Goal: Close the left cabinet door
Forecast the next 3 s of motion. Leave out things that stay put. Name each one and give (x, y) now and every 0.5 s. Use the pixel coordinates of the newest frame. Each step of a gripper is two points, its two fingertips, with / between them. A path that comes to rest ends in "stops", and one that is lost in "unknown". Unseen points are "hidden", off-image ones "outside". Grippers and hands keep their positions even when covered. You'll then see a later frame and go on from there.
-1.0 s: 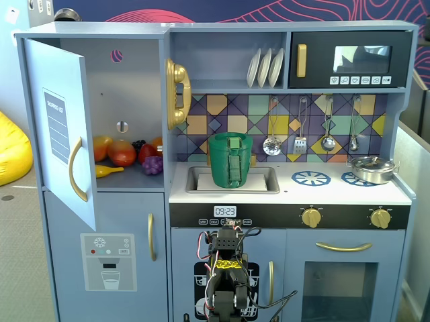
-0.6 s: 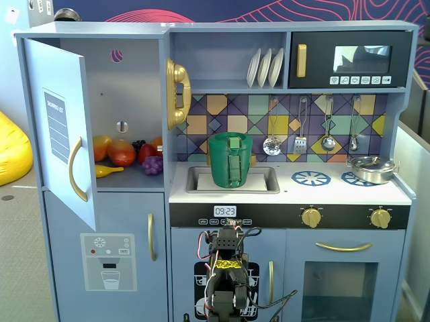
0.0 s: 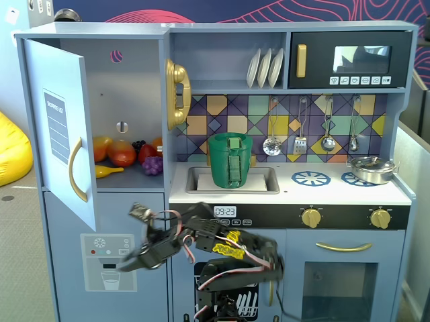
blue cabinet door with shopping list: (60, 129) (60, 129) (60, 129) (74, 124) (88, 118) (96, 114) (96, 114)
black robot gripper: (122, 260)/(118, 269) (38, 248)/(36, 259) (30, 225)/(27, 235) (66, 203)/(61, 212) (103, 181)/(96, 188) (152, 190)/(144, 195) (208, 233)/(200, 235)

